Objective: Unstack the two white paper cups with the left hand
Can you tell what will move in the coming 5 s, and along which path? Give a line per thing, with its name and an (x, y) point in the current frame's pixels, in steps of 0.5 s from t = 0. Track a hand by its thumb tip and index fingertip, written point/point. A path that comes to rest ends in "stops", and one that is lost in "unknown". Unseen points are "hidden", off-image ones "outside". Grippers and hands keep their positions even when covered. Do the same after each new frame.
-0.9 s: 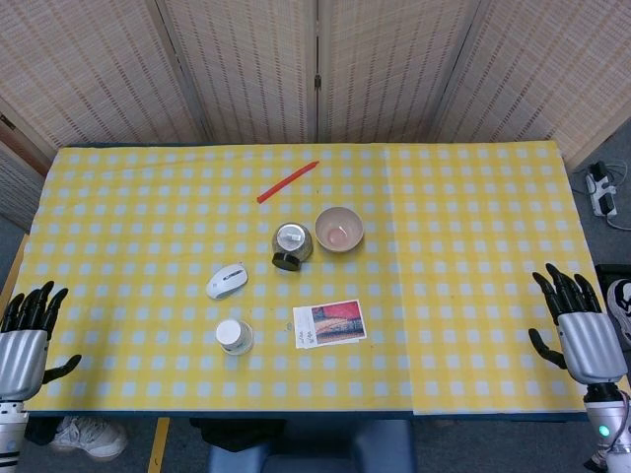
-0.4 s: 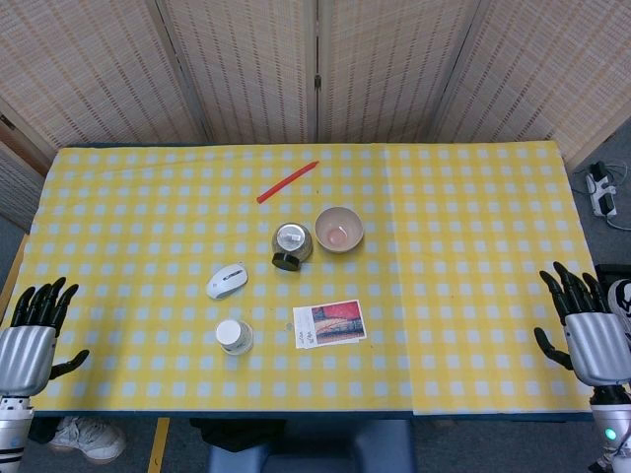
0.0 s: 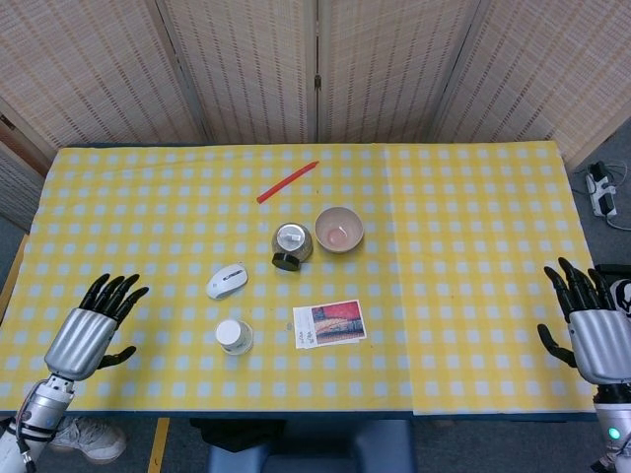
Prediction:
white paper cup: (234, 336) (234, 336) (234, 336) (234, 336) (234, 336) (234, 335) (233, 332) (223, 320) (201, 318) (192, 331) (199, 335)
left robot hand: (135, 348)/(148, 289) (183, 353)/(218, 305) (213, 349)/(248, 309) (218, 347)/(246, 316) (220, 346)/(243, 319) (220, 345)/(242, 319) (220, 342)/(240, 317) (208, 332)/(226, 305) (185, 330)/(203, 301) (179, 342)/(197, 315) (188, 346)/(207, 319)
right robot hand: (540, 325)/(545, 267) (540, 328)/(546, 270) (544, 329)/(551, 272) stops

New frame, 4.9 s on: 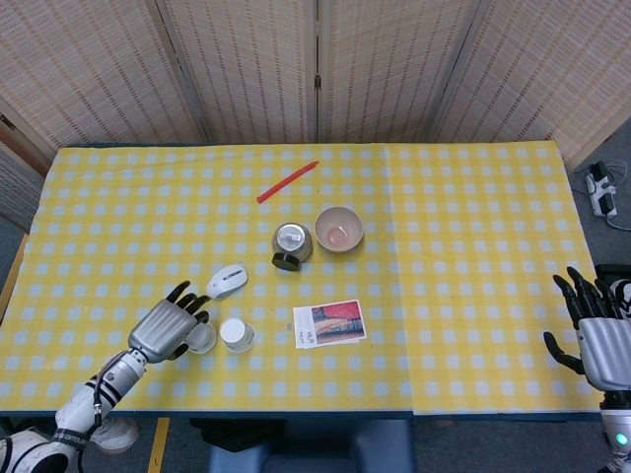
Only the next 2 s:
left robot hand: (187, 346)/(206, 319) (190, 345)/(209, 319) (192, 345)/(215, 315) (190, 340)/(214, 301) (174, 314)/(191, 261)

